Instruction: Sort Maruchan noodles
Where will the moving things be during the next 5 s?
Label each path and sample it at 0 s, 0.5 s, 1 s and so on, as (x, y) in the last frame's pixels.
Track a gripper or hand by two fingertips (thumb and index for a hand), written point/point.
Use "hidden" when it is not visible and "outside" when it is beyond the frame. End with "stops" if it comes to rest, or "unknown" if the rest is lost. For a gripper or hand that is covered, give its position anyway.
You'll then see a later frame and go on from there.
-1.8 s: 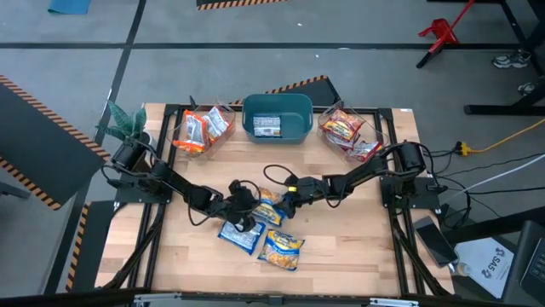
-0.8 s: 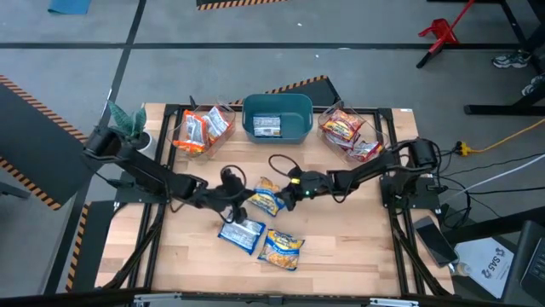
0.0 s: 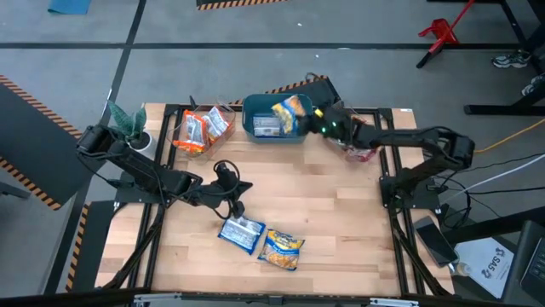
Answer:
blue and yellow noodle packet: (290, 114) (292, 112) (294, 114) (293, 117) (291, 123) stops
robot's left gripper: (253, 185)/(253, 185) (252, 182)/(252, 182) (252, 182)/(252, 182) (252, 181)/(252, 181) (252, 182)/(252, 182) (246, 206)/(246, 206) (236, 224)/(236, 224) (228, 235)/(228, 235) (231, 235)/(231, 235) (233, 229)/(233, 229) (236, 225)/(236, 225)
robot's right gripper: (295, 118)/(296, 117) (295, 113)/(296, 112) (296, 116)/(298, 116) (292, 118)/(301, 116) (300, 114)/(307, 109) (283, 157)/(286, 152) (262, 208)/(266, 196) (253, 220)/(256, 207) (250, 220)/(253, 208) (248, 229)/(250, 219) (247, 228)/(250, 219)

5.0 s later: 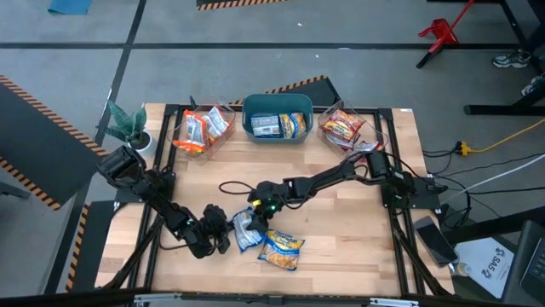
blue and yellow noodle packet: (248, 229) (249, 230) (254, 195) (263, 133) (263, 121) (264, 122) (264, 123) stops
robot's right gripper: (247, 228)/(250, 219) (247, 225)/(247, 223) (254, 194)/(254, 192) (270, 122)/(271, 120) (276, 120)/(275, 119) (273, 118)/(273, 117) (268, 114)/(267, 113) (268, 119)/(266, 112) (268, 133)/(265, 122) (270, 138)/(269, 135) (263, 134)/(263, 134)

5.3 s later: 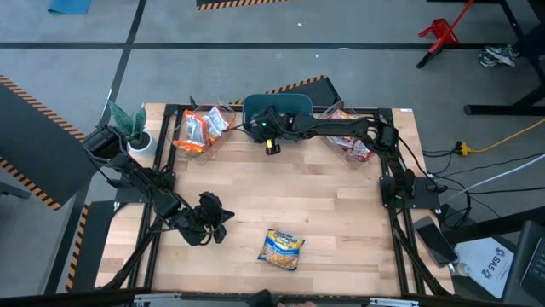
human hand: outside outside (287, 304)/(290, 300) (284, 304)/(287, 300) (279, 304)/(282, 300) (276, 304)/(278, 298) (282, 305)/(285, 300) (284, 302)/(285, 294) outside outside outside
robot's left gripper: (235, 215)/(235, 215) (235, 215)/(235, 215) (234, 213)/(234, 213) (234, 213)/(234, 213) (234, 212)/(234, 212) (234, 212)/(234, 212) (234, 212)/(234, 212) (235, 211)/(235, 211) (237, 214)/(237, 214) (252, 221)/(252, 222) (267, 241)/(267, 242)
robot's right gripper: (260, 128)/(260, 128) (265, 133)/(265, 133) (268, 119)/(268, 119) (267, 129)/(267, 129) (257, 122)/(257, 122) (254, 125)/(254, 125) (261, 125)/(261, 125) (259, 116)/(259, 116) (280, 149)/(280, 149) (305, 205)/(305, 203) (297, 238)/(302, 224)

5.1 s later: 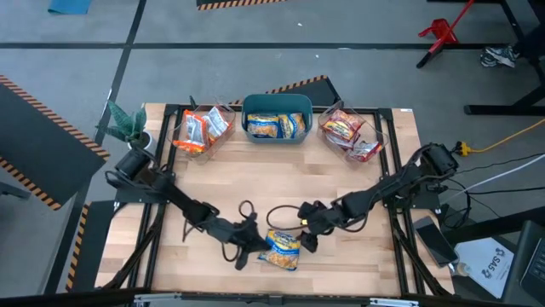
blue and yellow noodle packet: (281, 250) (281, 250) (283, 251) (287, 253) (283, 252) (282, 252) (283, 252) (287, 237) (291, 217) (291, 213) (291, 208)
robot's left gripper: (271, 247)/(271, 248) (269, 254)/(269, 254) (269, 249)/(269, 249) (275, 242)/(275, 242) (278, 234)/(278, 234) (278, 223)/(278, 223) (266, 255)/(266, 255) (272, 253)/(272, 253) (278, 223)/(278, 223) (276, 218)/(276, 218) (275, 218)/(275, 218)
robot's right gripper: (296, 238)/(301, 225) (293, 246)/(296, 235) (291, 250)/(294, 238) (293, 253)/(295, 241) (286, 253)/(289, 243) (283, 246)/(286, 237) (282, 244)/(286, 234) (278, 237)/(283, 227) (274, 216)/(279, 208) (284, 222)/(288, 214) (283, 215)/(285, 213)

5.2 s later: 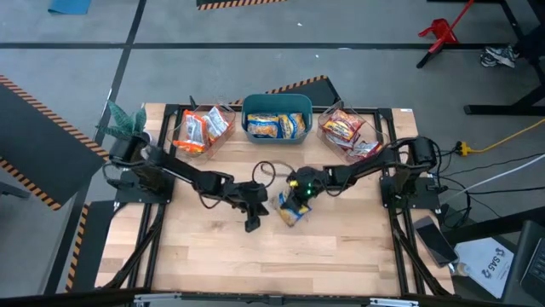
blue and yellow noodle packet: (290, 206) (291, 170) (291, 133) (291, 111) (290, 118) (292, 118) (297, 121) stops
robot's left gripper: (270, 215)/(270, 215) (263, 200)/(263, 200) (258, 197)/(258, 197) (258, 197)/(258, 197) (258, 196)/(258, 196) (258, 195)/(258, 195) (257, 195)/(257, 195) (257, 196)/(257, 196) (233, 173)/(233, 173) (203, 168)/(203, 168) (212, 189)/(212, 189)
robot's right gripper: (281, 208)/(283, 206) (269, 136)/(271, 136) (279, 107)/(283, 106) (282, 107)/(286, 106) (281, 115)/(286, 115) (282, 116)/(292, 114) (293, 108)/(302, 104) (300, 115)/(305, 111) (305, 122)/(306, 116) (337, 135)/(339, 129) (340, 152)/(340, 147)

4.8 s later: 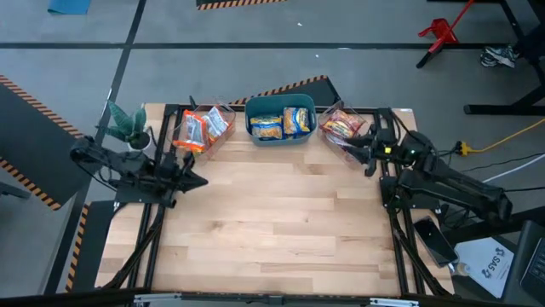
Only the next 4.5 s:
robot's right gripper: (342, 146)/(343, 140) (337, 154)/(338, 150) (336, 158)/(337, 153) stops

